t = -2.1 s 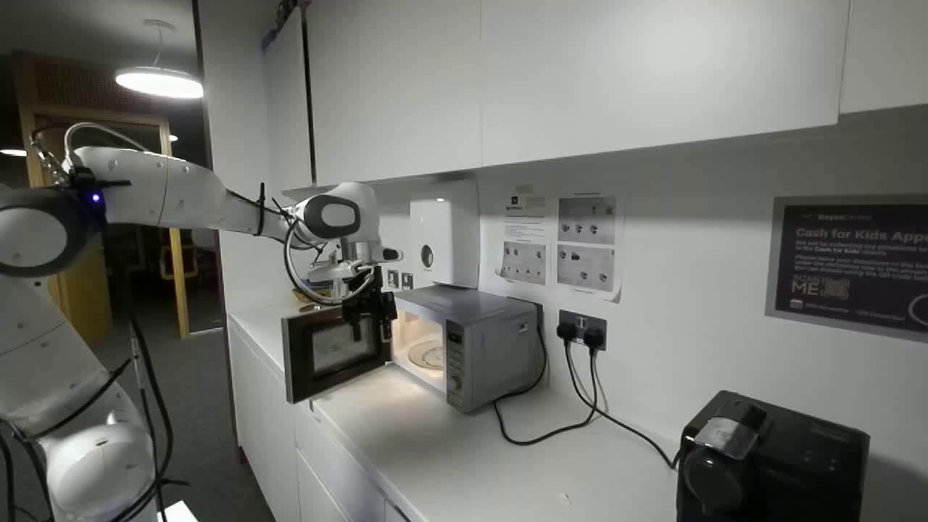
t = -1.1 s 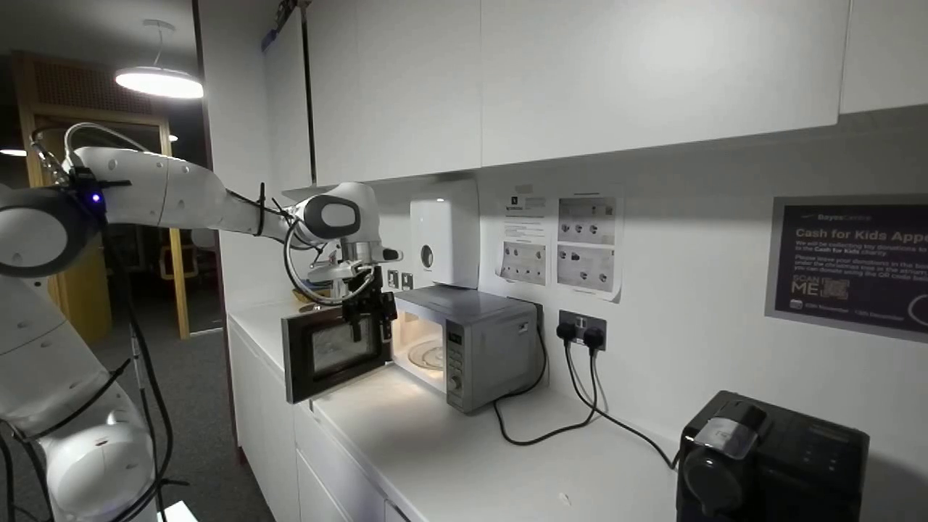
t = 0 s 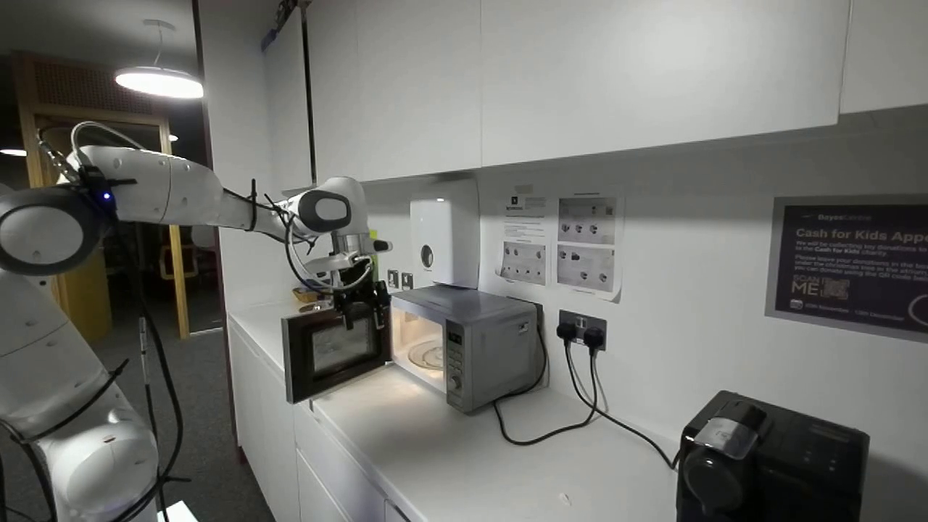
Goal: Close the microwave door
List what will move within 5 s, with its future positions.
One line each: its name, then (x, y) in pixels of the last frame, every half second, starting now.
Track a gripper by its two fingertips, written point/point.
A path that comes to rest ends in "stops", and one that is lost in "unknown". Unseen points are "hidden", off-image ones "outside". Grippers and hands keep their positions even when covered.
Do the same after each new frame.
gripper: (381, 329)/(352, 331) (379, 307)/(353, 309) (364, 293)/(340, 295) (352, 287)/(329, 289) (335, 289)/(311, 287) (333, 285)/(304, 284) (336, 292)/(307, 293) (336, 299)/(309, 304) (334, 299)/(310, 306) (335, 307)/(311, 314) (337, 327)/(312, 332)

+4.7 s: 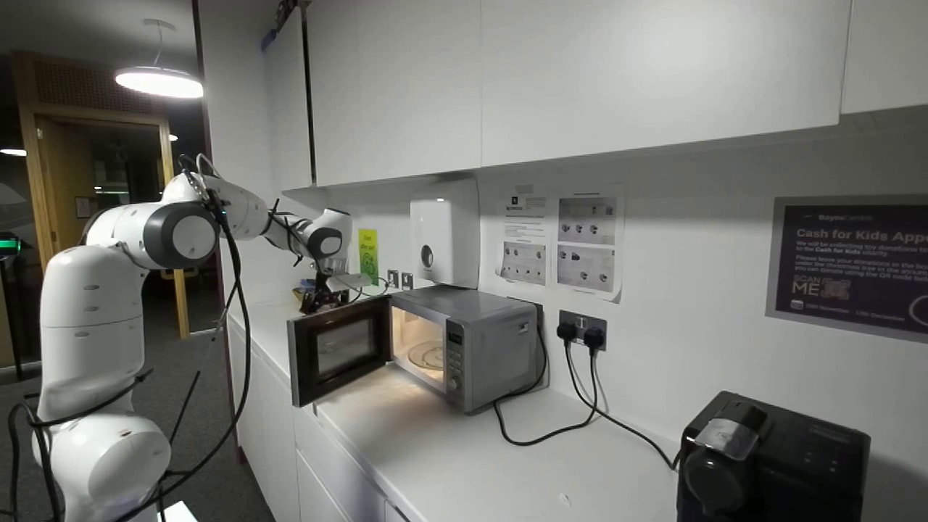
microwave door: (342, 349) (357, 353) (370, 355) (383, 355) (397, 355) (402, 354) (404, 353) stops
gripper: (336, 320)/(311, 326) (342, 326)/(317, 333) (357, 321)/(333, 329) (372, 326)/(344, 334) (384, 330)/(354, 337) (392, 333)/(361, 339) (401, 337)/(368, 341) (412, 338)/(379, 341) (424, 335)/(393, 340) (431, 340)/(402, 345) (432, 341)/(407, 343)

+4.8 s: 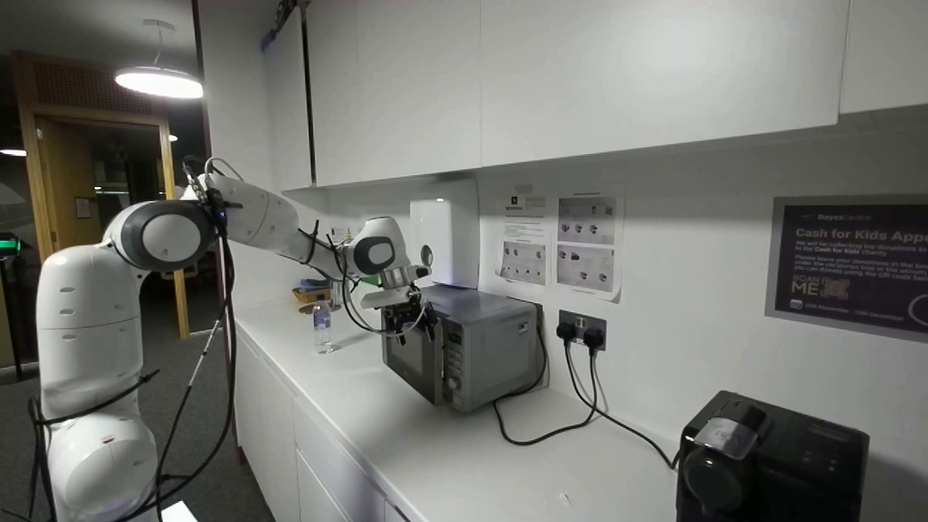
gripper: (432, 341)/(405, 345) (434, 339)/(410, 339) (437, 337)/(418, 336) (437, 336)/(419, 334) (438, 335)/(421, 332) (440, 326)/(423, 328) (440, 325)/(423, 327) (440, 324)/(426, 326) (435, 322)/(430, 322) (431, 317)/(431, 317) (404, 315)/(403, 315)

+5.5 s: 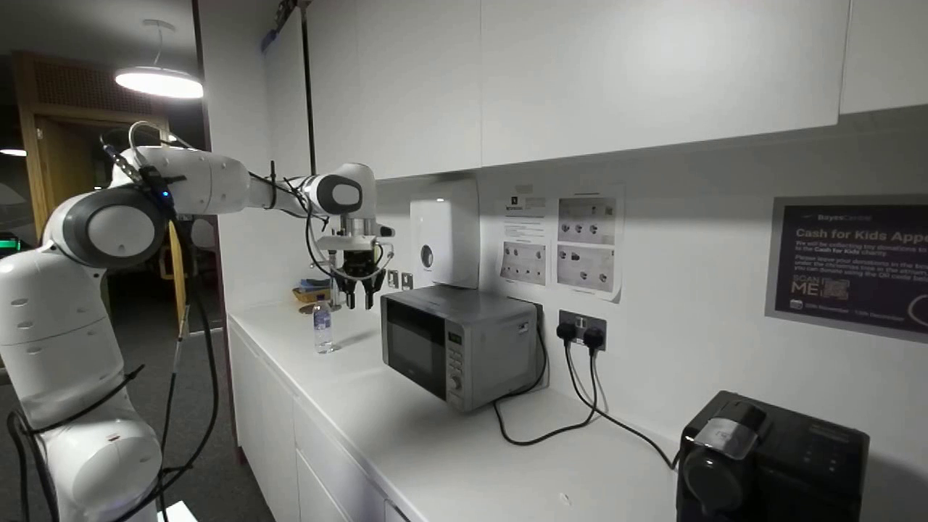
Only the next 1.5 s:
gripper: (369, 310)/(355, 309) (361, 297)/(327, 296) (360, 291)/(325, 291) (360, 288)/(325, 289)

